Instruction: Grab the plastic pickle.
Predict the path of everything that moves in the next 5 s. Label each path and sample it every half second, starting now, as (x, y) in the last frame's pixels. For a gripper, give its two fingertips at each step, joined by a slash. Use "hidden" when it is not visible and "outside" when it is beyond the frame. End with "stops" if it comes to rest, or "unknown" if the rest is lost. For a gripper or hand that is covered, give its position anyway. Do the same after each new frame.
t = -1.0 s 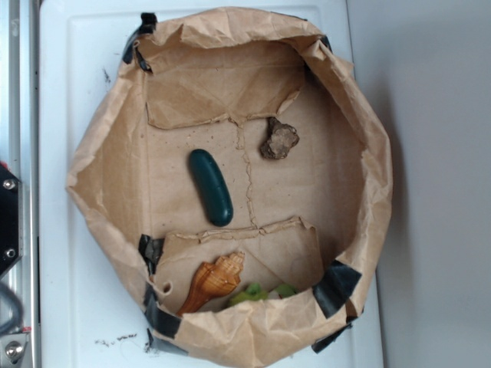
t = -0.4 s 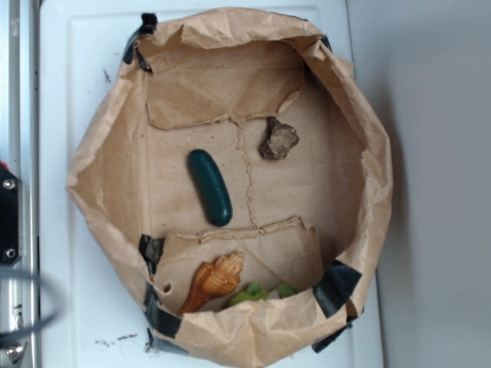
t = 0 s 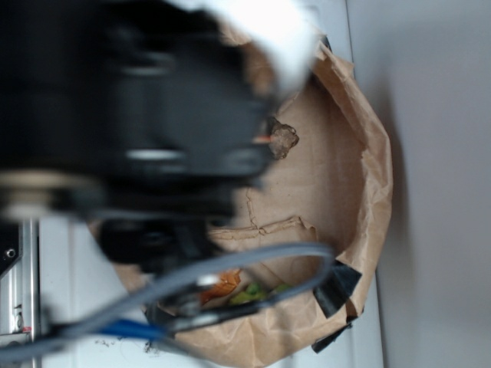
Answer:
brown paper bag with black tape: (234, 186) (234, 186) (234, 186) (234, 186) (234, 186) (234, 186) (234, 186) (234, 186) (234, 186) (228, 192) (225, 195)
black robot gripper: (211, 280)/(146, 161) (270, 203)/(200, 113) (276, 182)/(207, 103) (282, 180)/(210, 105) (286, 176)/(216, 107) (287, 174)/(220, 113) (286, 170)/(223, 116) (286, 166)/(226, 118) (279, 166)/(219, 119) (221, 228)/(154, 191) (186, 265)/(115, 234)

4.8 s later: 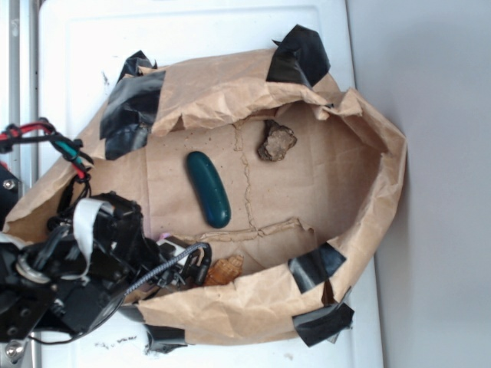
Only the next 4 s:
dark green plastic pickle: (209, 189) (209, 189) (209, 189) hidden hidden hidden hidden hidden (244, 201)
brown paper bag with black tape: (225, 195) (225, 195) (225, 195) (230, 193) (232, 191) stops
black robot gripper: (186, 265)/(115, 234) (186, 265)/(115, 234) (183, 261)/(111, 230) (232, 227)/(150, 185) (267, 216)/(178, 181) (273, 209)/(185, 187) (264, 204)/(186, 188) (255, 204)/(190, 190) (262, 217)/(207, 197)

